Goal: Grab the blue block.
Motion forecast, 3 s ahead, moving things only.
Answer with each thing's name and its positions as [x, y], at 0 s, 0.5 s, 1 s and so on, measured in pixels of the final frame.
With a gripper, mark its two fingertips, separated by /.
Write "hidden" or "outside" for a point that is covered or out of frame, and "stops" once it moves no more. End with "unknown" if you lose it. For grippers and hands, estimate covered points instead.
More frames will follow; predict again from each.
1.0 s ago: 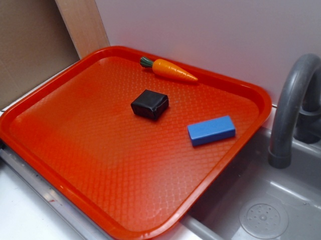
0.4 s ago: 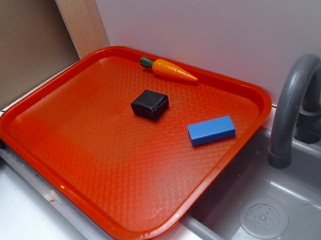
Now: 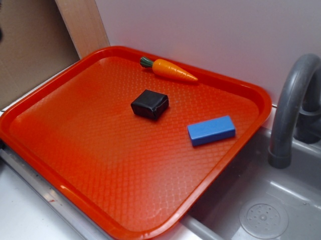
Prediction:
blue block: [211, 130] [211, 130] [211, 130] [212, 130] [214, 128] [212, 128] [157, 109]
robot's right gripper: outside/[0, 29] [88, 49]/[103, 64] [154, 68]/[168, 90] [195, 91]/[207, 115] [207, 100]/[218, 122] [206, 104]/[215, 122] [160, 91]/[171, 106]

